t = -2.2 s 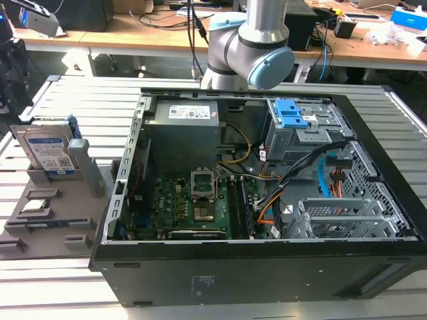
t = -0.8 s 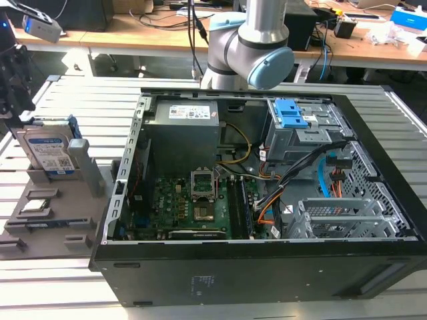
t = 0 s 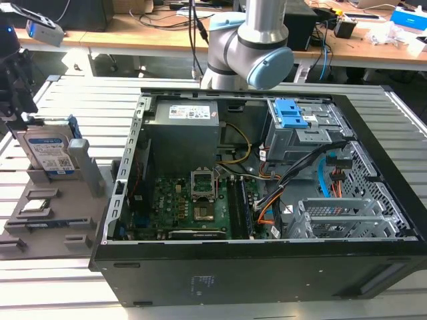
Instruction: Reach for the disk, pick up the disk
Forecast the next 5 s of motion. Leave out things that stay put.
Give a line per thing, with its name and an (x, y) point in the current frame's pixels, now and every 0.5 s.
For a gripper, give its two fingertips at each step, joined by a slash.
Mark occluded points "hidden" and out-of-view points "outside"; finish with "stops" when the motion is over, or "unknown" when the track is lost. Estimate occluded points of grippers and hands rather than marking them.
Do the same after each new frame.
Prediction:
black robot gripper: (21, 139)/(36, 125) (22, 139)/(36, 125) (23, 139)/(36, 125) (24, 139)/(37, 126) (26, 140)/(37, 127) stops

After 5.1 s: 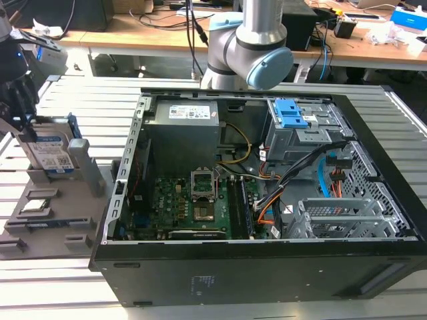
hard disk in blue caddy: (51, 146) (51, 144) (50, 142) (49, 140) (49, 138) (48, 136) (47, 134) (46, 132) (45, 130) (44, 127) (43, 123)
black robot gripper: (29, 141)/(36, 129) (28, 139)/(35, 127) (27, 137)/(33, 125) (25, 134)/(32, 122) (24, 132)/(31, 120) (23, 130)/(30, 118) (22, 128)/(29, 116) (21, 126)/(28, 114) (19, 123)/(26, 111) (17, 119)/(24, 107) (15, 116)/(22, 104)

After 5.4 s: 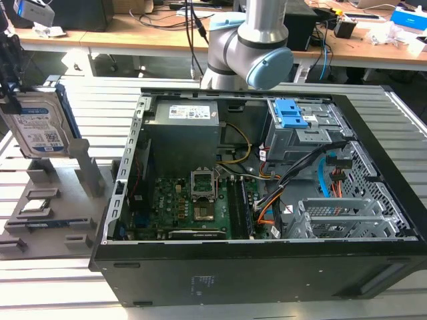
hard disk in blue caddy: (42, 121) (40, 116) (38, 113) (37, 109) (35, 105) (33, 101) (31, 97) (30, 93) (28, 89) (25, 84) (23, 79)
black robot gripper: (13, 113)/(20, 101) (10, 108)/(17, 96) (8, 104)/(15, 92) (6, 100)/(13, 88) (4, 95)/(11, 83) (3, 91)/(8, 79) (1, 86)/(6, 74) (0, 83)/(5, 71) outside outside outside

